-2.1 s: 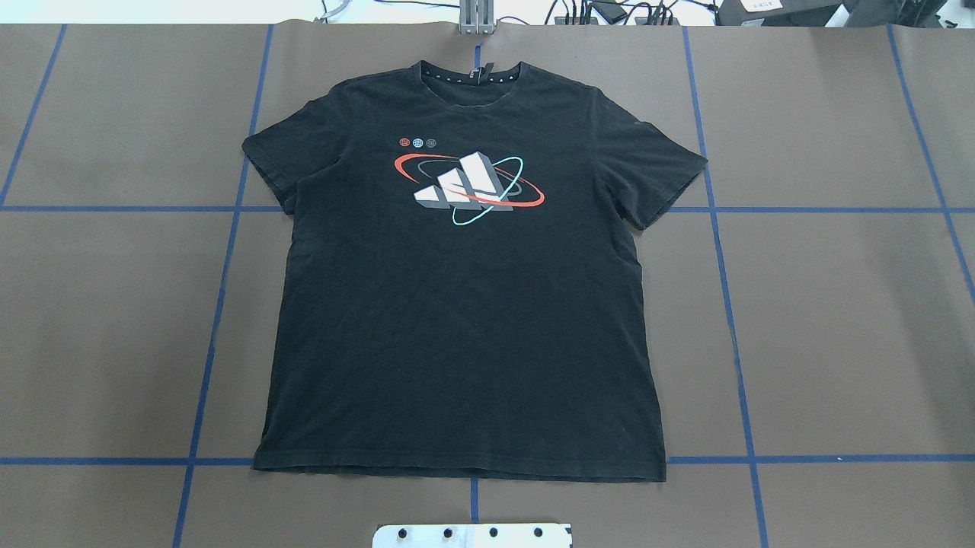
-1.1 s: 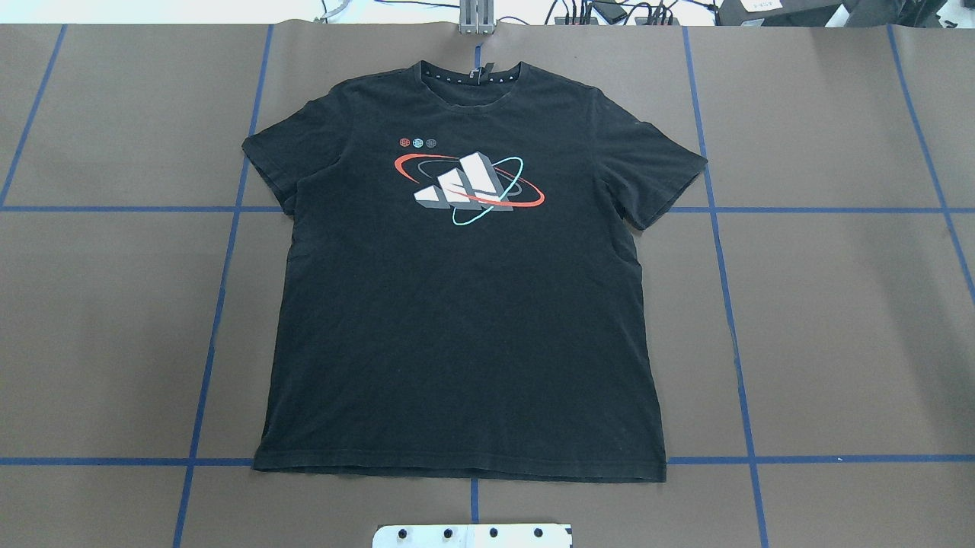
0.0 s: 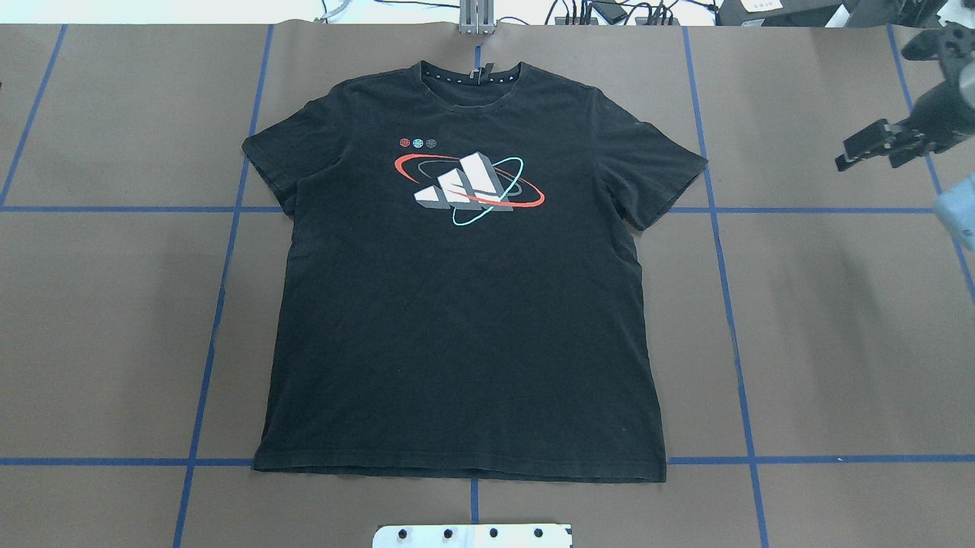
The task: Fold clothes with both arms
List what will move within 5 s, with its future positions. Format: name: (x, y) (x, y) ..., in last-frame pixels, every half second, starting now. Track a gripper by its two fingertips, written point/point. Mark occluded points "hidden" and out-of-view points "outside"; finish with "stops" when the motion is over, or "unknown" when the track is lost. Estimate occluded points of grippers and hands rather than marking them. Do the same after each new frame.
robot's left gripper: outside outside/(48, 76) (24, 72)/(71, 79) stops
robot's right gripper: (840, 166)/(890, 162) (728, 140)/(777, 136) (681, 160)/(725, 158) (679, 166)/(720, 164) (682, 161)/(716, 160) (684, 163)/(716, 162) (690, 164)/(712, 164) (697, 165)/(706, 165) (700, 166)/(704, 166) (694, 158)/(695, 158) (632, 147)/(633, 148)

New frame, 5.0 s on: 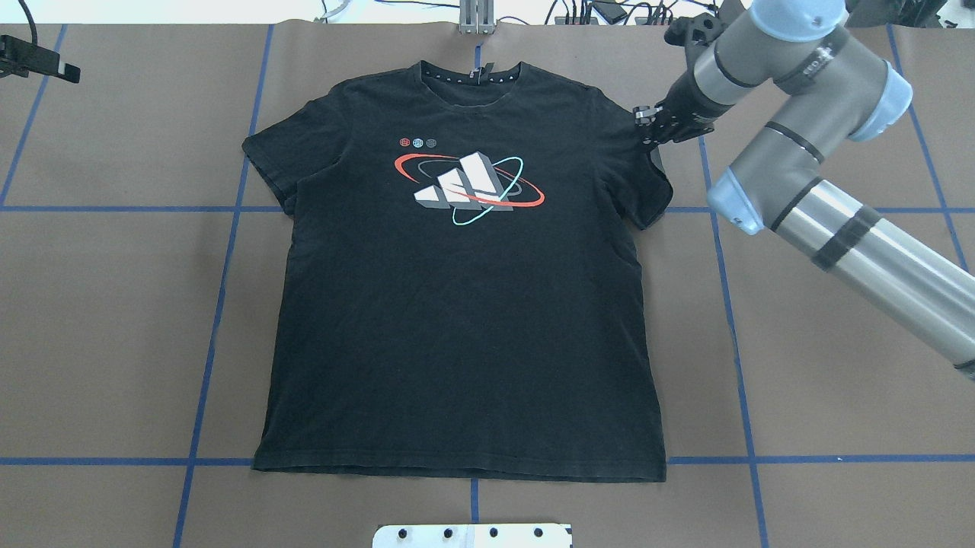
robot's left gripper: (27, 70)/(74, 76) (26, 72)/(73, 78) (24, 74)/(71, 80) (23, 74)/(70, 81) (23, 74)/(70, 81) (28, 72)/(76, 78) (103, 82)/(150, 81) (198, 115)/(242, 111) (227, 128)/(268, 124) (243, 139)/(278, 136) (245, 140)/(275, 137)
robot's right gripper: (639, 148)/(640, 148) (552, 133)/(553, 133) (540, 121)/(541, 121) (531, 116)/(532, 116) (519, 125)/(520, 126) (502, 112)/(525, 114) (514, 92)/(565, 103) (565, 105)/(615, 116) stops

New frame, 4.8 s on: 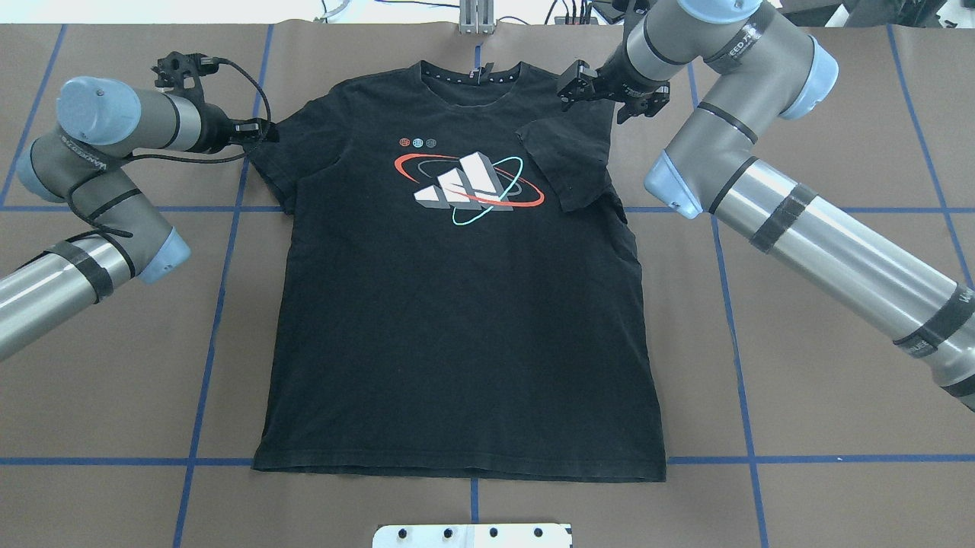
robot's left gripper: (243, 140)/(276, 137) (254, 138)/(269, 137) (267, 131)/(268, 131) (299, 129)/(300, 129) (363, 119)/(363, 118) (395, 112)/(395, 111) (415, 111)/(416, 110) (417, 104)/(417, 103) (418, 112)/(431, 97) (400, 148)/(436, 112) (336, 185)/(375, 153)
robot's right gripper: (565, 108)/(616, 119) (565, 108)/(615, 120) (567, 111)/(617, 122) (570, 113)/(620, 124) (572, 113)/(622, 124) (575, 115)/(625, 126) (580, 118)/(630, 129) (581, 119)/(631, 129) (581, 120)/(631, 131) (612, 148)/(664, 160) (643, 222)/(696, 238)

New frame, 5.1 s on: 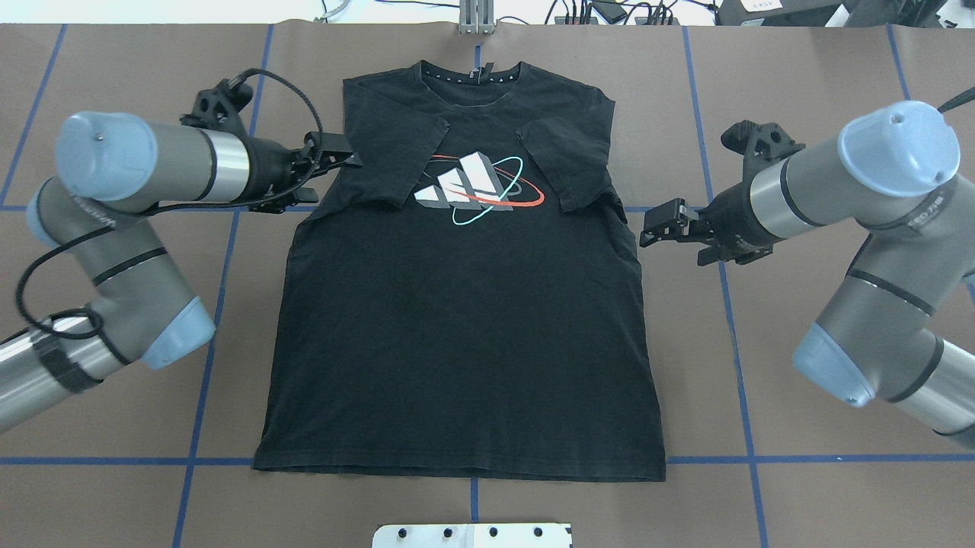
robot's left gripper: (315, 196)/(355, 165) (252, 227)/(294, 201) (247, 225)/(290, 201) (249, 224)/(292, 202) (250, 226)/(292, 204) (250, 227)/(292, 204) (242, 233)/(285, 211) (220, 318)/(266, 299) (233, 409)/(282, 390) (241, 452)/(289, 434) (242, 457)/(289, 440)
robot's right gripper: (642, 245)/(695, 261) (632, 371)/(688, 382) (624, 450)/(681, 455) (626, 468)/(678, 472) (638, 466)/(673, 469) (649, 468)/(658, 468) (642, 471)/(643, 471) (630, 472)/(632, 473) (615, 469)/(616, 469) stops

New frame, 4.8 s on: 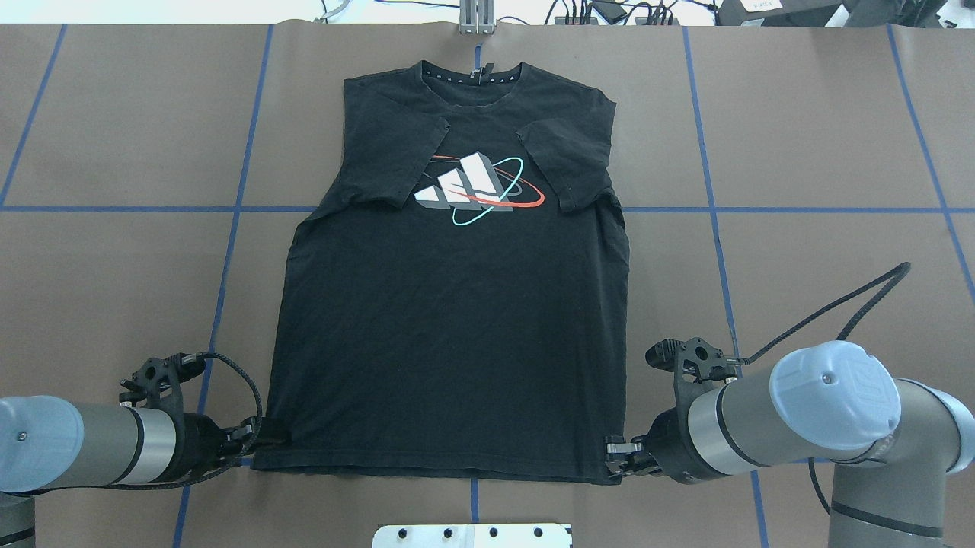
black printed t-shirt: (460, 286) (460, 286) (460, 286) (460, 286) (460, 286) (460, 286) (460, 287) (463, 298) (475, 336) (485, 375) (486, 382)
robot's left gripper: (241, 455)/(288, 438) (245, 459)/(292, 442) (246, 463)/(292, 447) (246, 468)/(292, 452) (249, 467)/(289, 453) (256, 466)/(287, 455) (273, 461)/(279, 459) (281, 461)/(282, 460) (295, 524)/(297, 524) outside outside
robot's right gripper: (611, 469)/(612, 469) (610, 468)/(612, 468) (610, 467)/(612, 467) (611, 467)/(613, 467) (611, 467)/(613, 467) (611, 466)/(613, 466) (611, 467)/(612, 467) (616, 482)/(618, 482) (662, 535)/(664, 535) outside (718, 511)/(720, 511)

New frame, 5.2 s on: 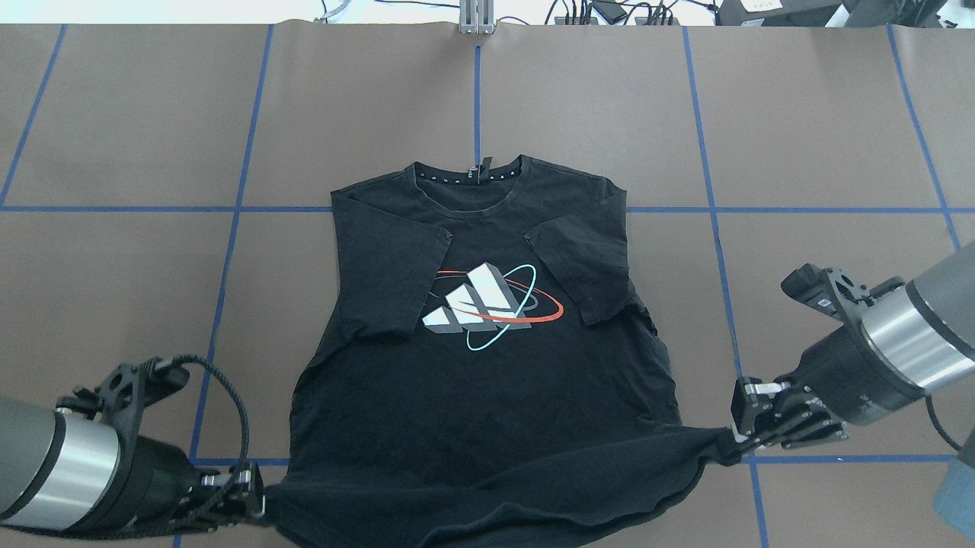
black printed t-shirt: (486, 379) (484, 324) (481, 303) (481, 294) (481, 291) (480, 289) (476, 284) (474, 278) (476, 271) (475, 263) (474, 262)
robot's left gripper: (273, 517)/(275, 516) (276, 377)/(277, 376) (260, 304)/(262, 304) (262, 283)/(264, 282) (269, 269)/(270, 268) (298, 242)/(299, 242) (284, 219)/(285, 218) (285, 204)/(286, 203) (297, 189)/(298, 188) (284, 180)/(285, 179) (284, 178)/(285, 177)
robot's right gripper: (722, 451)/(724, 452) (713, 348)/(715, 349) (693, 263)/(694, 264) (688, 219)/(689, 220) (685, 213)/(687, 214) (666, 202)/(668, 203) (647, 183)/(648, 184) (651, 171)/(653, 172) (654, 167)/(656, 168) (662, 168)/(664, 169) (653, 162)/(655, 163)

